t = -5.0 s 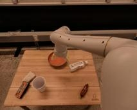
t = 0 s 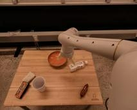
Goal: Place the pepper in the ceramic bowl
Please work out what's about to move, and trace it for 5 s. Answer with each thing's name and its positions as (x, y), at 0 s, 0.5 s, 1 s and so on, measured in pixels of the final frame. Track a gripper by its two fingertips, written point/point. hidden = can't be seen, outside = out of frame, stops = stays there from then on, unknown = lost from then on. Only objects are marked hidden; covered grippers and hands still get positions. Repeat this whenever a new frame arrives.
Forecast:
robot's right gripper: (72, 64)/(57, 61) (73, 65)/(58, 61) (72, 65)/(58, 60) (75, 66)/(61, 61) (76, 66)/(62, 61) (76, 67)/(62, 61) (76, 67)/(63, 61) (76, 67)/(63, 60) (77, 67)/(63, 60) stops

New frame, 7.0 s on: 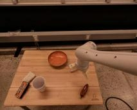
dark red pepper: (84, 91) (84, 91) (84, 91) (84, 91) (84, 91) (83, 90) (80, 88) (78, 83) (74, 77) (70, 71) (68, 66)
robot's right gripper: (85, 78)/(71, 70) (88, 85)/(73, 77) (90, 90)/(76, 82) (89, 92)/(76, 84) (87, 91)/(78, 86) (83, 89)/(81, 88) (80, 85)/(79, 85) (77, 82)/(77, 81) (73, 76)/(73, 75) (70, 70)/(69, 69) (66, 65)/(66, 65)

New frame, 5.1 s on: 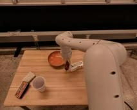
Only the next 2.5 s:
dark red pepper: (67, 65) (63, 62) (61, 61) (60, 61) (60, 61) (61, 62)
robot's right gripper: (66, 64)/(65, 64) (62, 61)/(61, 61) (61, 60)/(58, 60) (64, 60)/(53, 59) (66, 60)/(51, 59) (66, 60)/(50, 59)

